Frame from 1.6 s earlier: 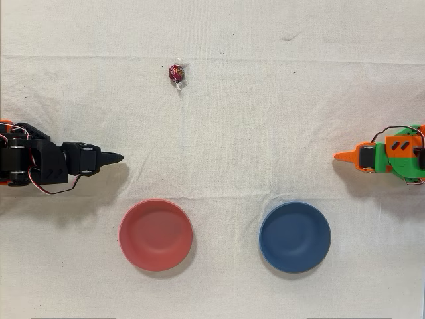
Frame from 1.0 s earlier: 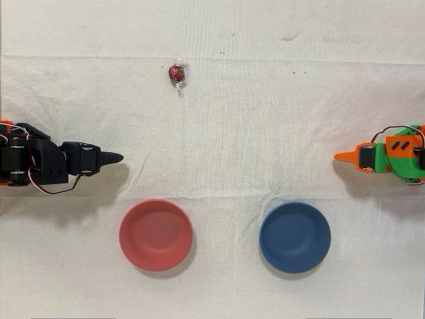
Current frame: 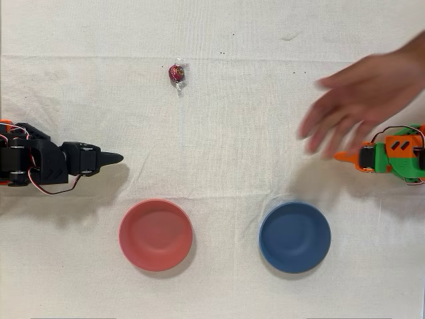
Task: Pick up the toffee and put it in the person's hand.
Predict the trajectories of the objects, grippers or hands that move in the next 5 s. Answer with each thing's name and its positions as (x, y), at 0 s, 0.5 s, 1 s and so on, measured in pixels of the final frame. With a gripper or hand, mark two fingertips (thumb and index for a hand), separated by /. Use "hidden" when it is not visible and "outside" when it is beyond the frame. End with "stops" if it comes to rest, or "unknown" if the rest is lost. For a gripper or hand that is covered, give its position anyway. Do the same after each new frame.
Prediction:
person's hand: (318, 82)/(300, 136) (282, 88)/(267, 139) (246, 94)/(233, 143) (246, 98)/(234, 151) (247, 101)/(235, 156) (248, 101)/(237, 158) (247, 100)/(240, 161) (247, 99)/(241, 162) (244, 97)/(239, 161) (240, 99)/(236, 162) (237, 98)/(233, 160)
gripper: (119, 158)/(119, 158) (119, 158)/(119, 158) (119, 158)/(119, 158) (119, 157)/(119, 157) (119, 153)/(124, 155) (134, 143)/(143, 144) (145, 132)/(158, 133) (162, 114)/(177, 113) (170, 94)/(185, 91) (172, 78)/(188, 74) (169, 79)/(184, 75)

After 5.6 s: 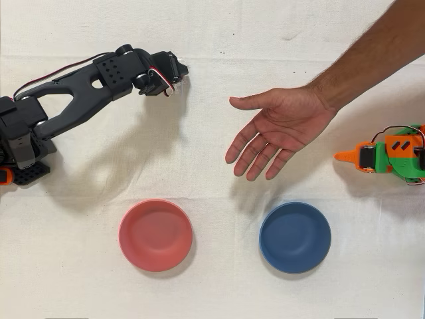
red wrapped toffee: (177, 74) (176, 75) (176, 76) (179, 83) (185, 101) (194, 117) (213, 119) (235, 125) (255, 131) stops
person's hand: (230, 100)/(228, 161) (229, 100)/(226, 161) (227, 101)/(225, 161) (222, 101)/(220, 164) (218, 101)/(216, 167) (216, 95)/(213, 164) (214, 91)/(210, 163) (212, 87)/(208, 159) (210, 84)/(206, 157) (209, 85)/(207, 158) (210, 86)/(209, 159)
gripper: (169, 77)/(185, 74) (171, 73)/(183, 71) (170, 74)/(182, 72) (176, 77)/(187, 74) (180, 96)/(192, 94) (190, 114)/(202, 113) (211, 112)/(223, 113) (234, 117)/(246, 119) (257, 123)/(267, 127) (258, 123)/(269, 127) (258, 120)/(270, 123)

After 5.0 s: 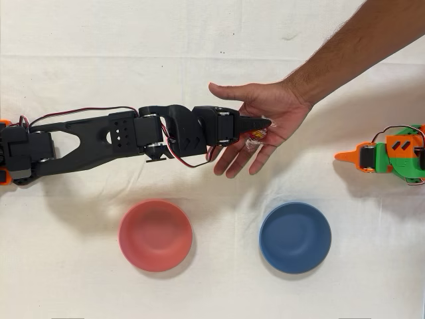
red wrapped toffee: (258, 133) (283, 120) hidden hidden hidden hidden hidden hidden hidden hidden hidden
person's hand: (210, 86)/(209, 159) (232, 79)/(236, 155) outside outside outside outside outside outside outside outside outside
gripper: (258, 120)/(270, 123) (236, 117)/(248, 118) (182, 133)/(192, 132) (143, 151)/(143, 151) (123, 155)/(123, 155) (115, 155)/(115, 155) (115, 154)/(115, 154) (117, 153)/(117, 153) (117, 153)/(117, 153) (116, 153)/(116, 153) (119, 152)/(119, 152)

